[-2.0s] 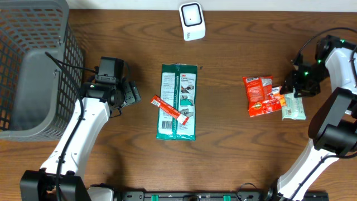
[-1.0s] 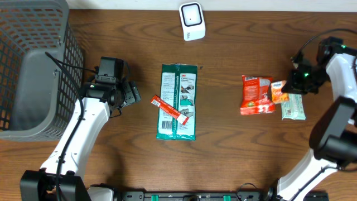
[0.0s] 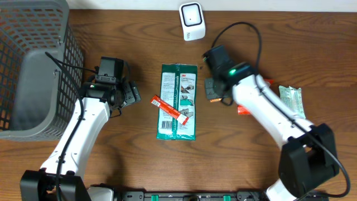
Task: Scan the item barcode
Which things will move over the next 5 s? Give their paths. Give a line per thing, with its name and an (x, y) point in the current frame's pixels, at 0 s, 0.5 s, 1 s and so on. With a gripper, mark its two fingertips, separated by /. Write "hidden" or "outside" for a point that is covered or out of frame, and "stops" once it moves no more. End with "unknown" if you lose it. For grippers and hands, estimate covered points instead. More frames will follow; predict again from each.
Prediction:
red snack bag: (255, 95) (255, 95) (255, 95) (255, 95) (258, 95) (269, 94) (276, 88) stops
robot's right gripper: (217, 90)/(217, 90) (217, 97)/(217, 97) (208, 99)/(222, 94) (215, 91)/(227, 89) (233, 87)/(233, 87) (262, 99)/(262, 99) (265, 98)/(269, 99) (223, 87)/(234, 86) (217, 91)/(226, 90) (216, 91)/(229, 88) (220, 93)/(225, 92)

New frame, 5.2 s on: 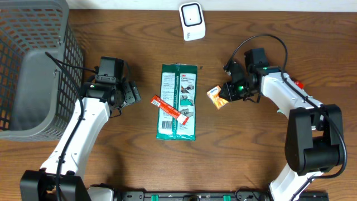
robot's right gripper: (220, 95)/(224, 94) (218, 95)/(223, 94) (216, 92)/(222, 90) (221, 98)/(226, 97) (216, 106)/(221, 105) (216, 96)/(222, 96) (218, 93)/(223, 93) (215, 97)/(220, 97) (215, 97)/(218, 97) (229, 95)/(229, 95) (229, 94)/(229, 94)

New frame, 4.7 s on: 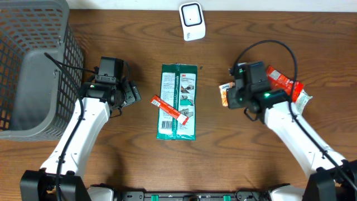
robot's right gripper: (233, 94)/(233, 94) (227, 96)/(227, 96) (221, 100)/(226, 99) (217, 99)/(225, 96) (230, 86)/(237, 86) (233, 97)/(238, 98) (233, 98)/(234, 99) (231, 92)/(231, 92) (220, 93)/(228, 91) (243, 92)/(251, 94) (233, 98)/(238, 99)

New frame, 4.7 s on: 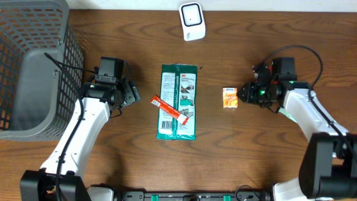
small orange tissue pack: (230, 98) (230, 98) (229, 97) (223, 96) (225, 98) (224, 100) (222, 102) (221, 103) (221, 103) (221, 103) hidden
robot's right gripper: (238, 94)/(245, 96) (233, 97)/(238, 98) (234, 98)/(234, 98) (229, 95)/(229, 95) (225, 98)/(225, 98) (223, 102)/(223, 102) (221, 105)/(221, 105) (217, 107)/(223, 103) (216, 108)/(223, 103) (214, 105)/(222, 100) (213, 84)/(227, 80)

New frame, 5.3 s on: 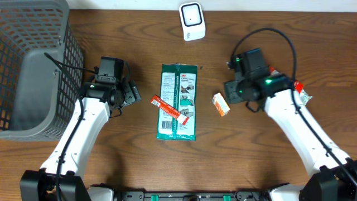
small orange tissue pack: (221, 104) (221, 104) (221, 104) (221, 105) (222, 105) (223, 103) (224, 100) (219, 69) (215, 37) (212, 18) hidden
robot's right gripper: (227, 92)/(242, 89) (219, 97)/(236, 92) (218, 103)/(231, 100) (216, 104)/(226, 100) (218, 103)/(225, 100) (219, 103)/(224, 101) (223, 98)/(224, 97) (237, 68)/(238, 67) (228, 23)/(230, 23) (202, 12)/(203, 11) (196, 17)/(197, 17)

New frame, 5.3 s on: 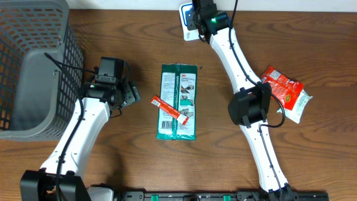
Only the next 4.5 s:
small orange tissue pack: hidden hidden hidden hidden (233, 39) (239, 50) (256, 82) (259, 93) (254, 95) (252, 103)
robot's right gripper: (197, 15)/(198, 15) (198, 16)/(199, 15) (197, 20)/(199, 20) (224, 17)/(225, 16) (235, 35)/(236, 35) (242, 49)/(244, 49) (256, 77)/(257, 77) (261, 89)/(262, 90) (250, 90)/(260, 92) (246, 91)/(265, 93)

